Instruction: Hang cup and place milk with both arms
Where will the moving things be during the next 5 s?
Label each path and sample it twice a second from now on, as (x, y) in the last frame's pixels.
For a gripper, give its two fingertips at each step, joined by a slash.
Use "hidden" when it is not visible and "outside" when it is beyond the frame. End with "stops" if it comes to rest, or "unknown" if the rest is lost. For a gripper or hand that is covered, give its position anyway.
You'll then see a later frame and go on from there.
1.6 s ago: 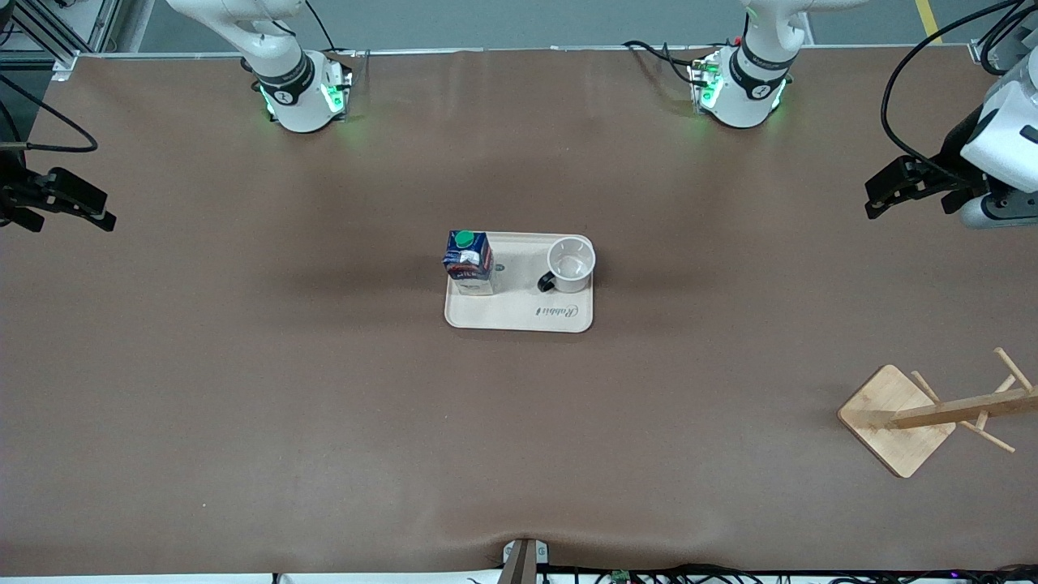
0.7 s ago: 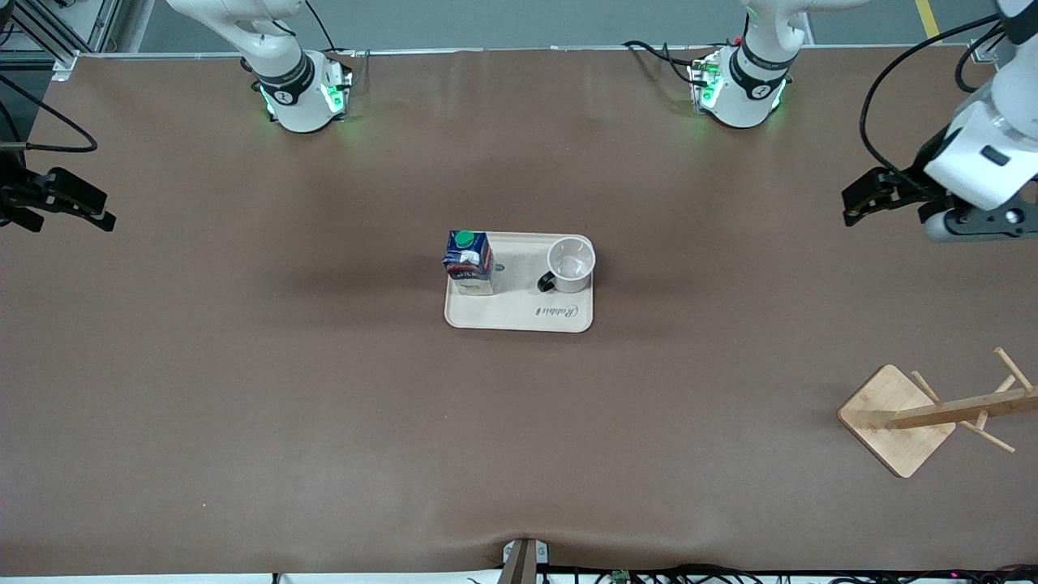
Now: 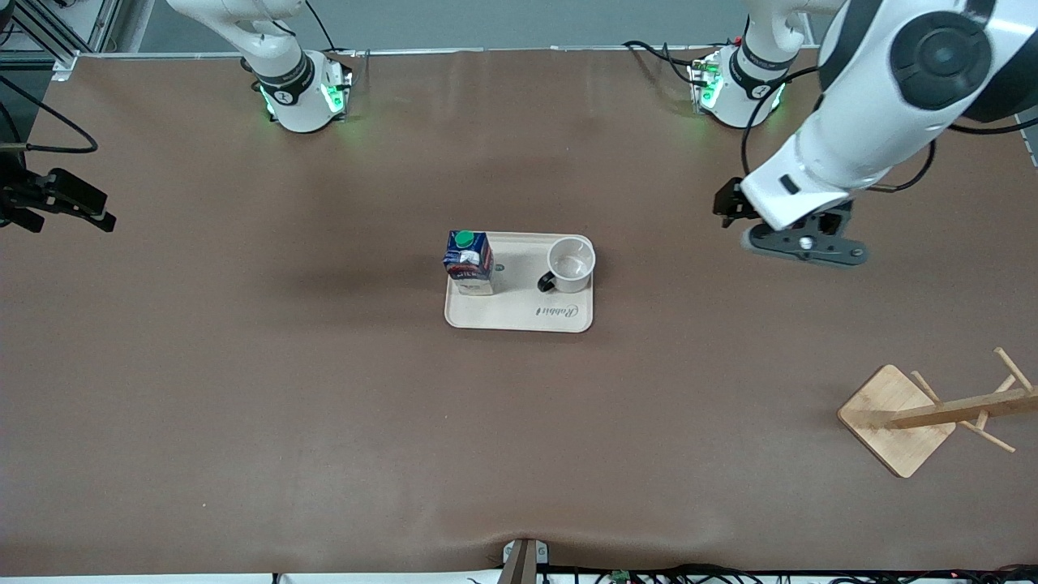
white smiley mug: (569, 264) (569, 264) (569, 264) (569, 264) (569, 264) (569, 264) (569, 264) (569, 264) hidden (622, 285) (715, 313)
robot's left gripper: (728, 222)/(791, 234) (702, 241)/(753, 270) (651, 249)/(687, 287) (620, 249)/(646, 290) (586, 258)/(606, 298) (575, 265)/(595, 303) (566, 262)/(581, 292) (574, 277)/(575, 279) (583, 283)/(584, 285) (641, 300)/(643, 302) (749, 327)/(752, 328)
robot's right gripper: (43, 226)/(110, 225) (45, 228)/(112, 228) (45, 229)/(112, 229) (46, 233)/(112, 233) (54, 236)/(120, 235) (77, 236)/(143, 232) (121, 246)/(180, 242) (145, 246)/(200, 242) (165, 248)/(221, 242) (262, 231)/(319, 231) (399, 228)/(449, 227)

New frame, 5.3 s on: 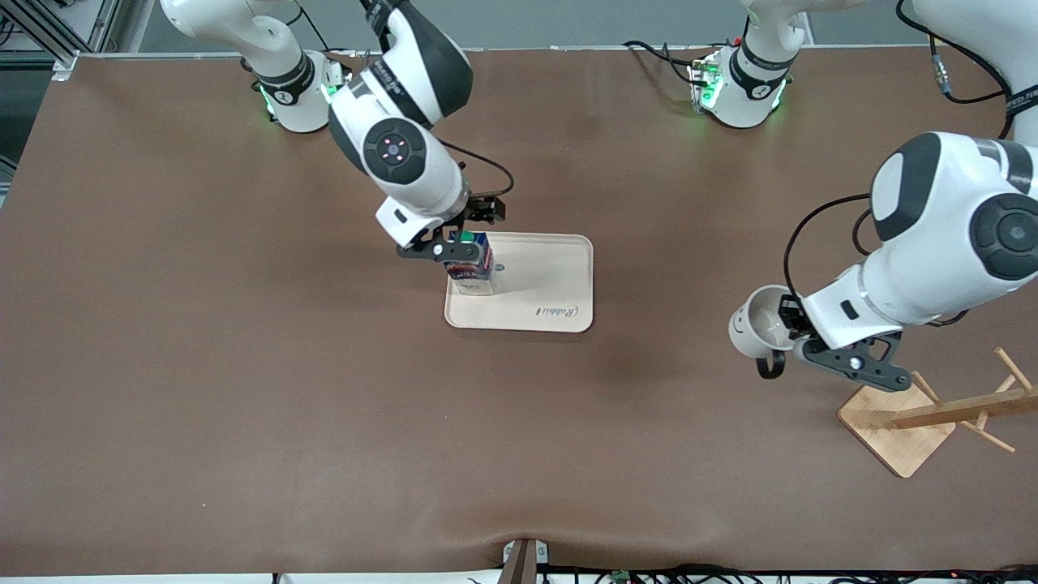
blue and white milk carton: (469, 263) (469, 263) (469, 263) (470, 263) (442, 257) (361, 280) (280, 294) (250, 294) (221, 294) stops
white smiley mug: (762, 324) (839, 332) (915, 319) (939, 311) (948, 300) (963, 300) (968, 309) (974, 316) (980, 323) (986, 325) (982, 335)
robot's left gripper: (793, 334)/(796, 335) (872, 339)/(875, 340) (947, 332)/(950, 333) (967, 328)/(970, 329) (974, 317)/(977, 319) (985, 317)/(987, 318) (997, 327)/(1000, 329) (1004, 340)/(1006, 342) (1009, 339)/(1012, 341) (1014, 339)/(1016, 341) (1017, 348)/(1020, 350)
robot's right gripper: (441, 218)/(489, 219) (445, 237)/(493, 241) (443, 242)/(491, 249) (455, 246)/(486, 252) (424, 234)/(455, 244) (341, 260)/(368, 275) (240, 282)/(269, 291) (168, 301)/(196, 305) (187, 283)/(212, 287) (184, 281)/(209, 285) (171, 278)/(216, 285)

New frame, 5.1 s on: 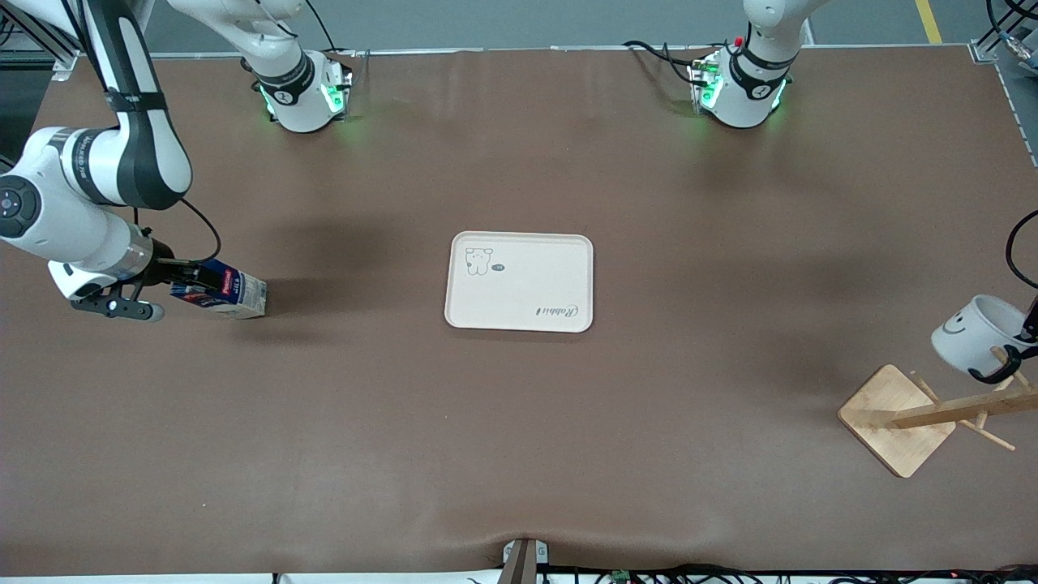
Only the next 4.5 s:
white smiley mug: (980, 337) (973, 370) (969, 378) (968, 378) (975, 368) (976, 367) (969, 375) (976, 367) (976, 367) (970, 375)
robot's left gripper: (1013, 346)/(1022, 353) (982, 340)/(1035, 368) (928, 324)/(986, 343) (896, 301)/(958, 310) (858, 285)/(922, 291) (855, 280)/(921, 286) (877, 279)/(946, 285) (877, 222)/(952, 225) (869, 181)/(941, 183) (866, 176)/(934, 179)
robot's right gripper: (169, 279)/(215, 286) (148, 294)/(197, 301) (117, 319)/(173, 320) (64, 286)/(128, 287) (46, 247)/(113, 246) (42, 224)/(111, 222) (32, 226)/(103, 224) stops

